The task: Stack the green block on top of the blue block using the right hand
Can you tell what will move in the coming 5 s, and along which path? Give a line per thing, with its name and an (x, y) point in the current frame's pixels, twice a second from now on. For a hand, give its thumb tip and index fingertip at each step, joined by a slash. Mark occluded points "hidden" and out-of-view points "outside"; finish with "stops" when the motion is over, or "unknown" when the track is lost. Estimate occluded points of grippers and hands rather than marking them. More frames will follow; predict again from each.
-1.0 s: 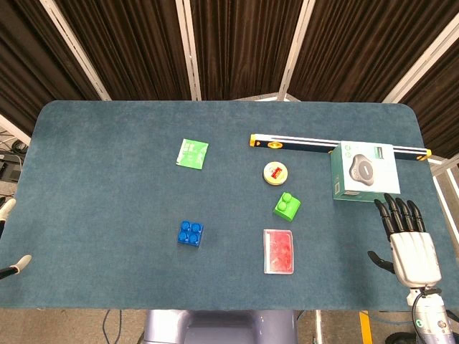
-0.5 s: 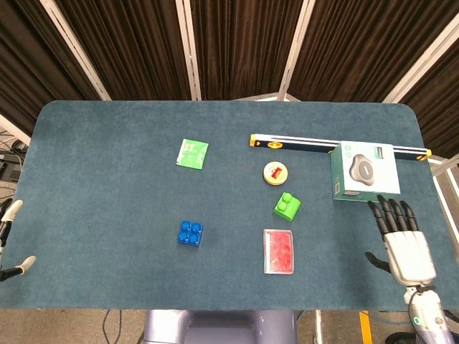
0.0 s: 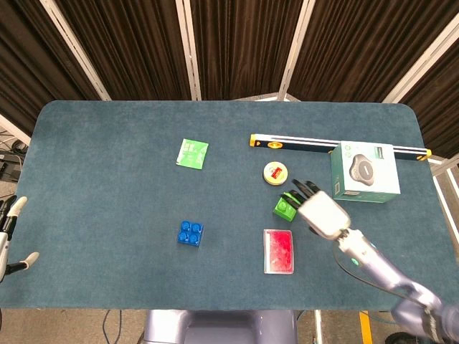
green block: (287, 206) (287, 206) (287, 209) (288, 213) (260, 221) (207, 245) hidden hidden hidden hidden hidden
left robot hand: (37, 254)/(26, 197) (33, 249)/(20, 194) (35, 248)/(23, 193) (39, 249)/(28, 195) (42, 250)/(33, 196) (38, 251)/(27, 196) (31, 253)/(17, 197) stops
right robot hand: (310, 228)/(282, 196) (286, 217)/(262, 196) (287, 216)/(266, 198) (293, 217)/(277, 202) (267, 224)/(252, 208) (209, 247)/(192, 241) (185, 244)/(169, 242) (183, 234)/(169, 231) (185, 235)/(172, 231) stops

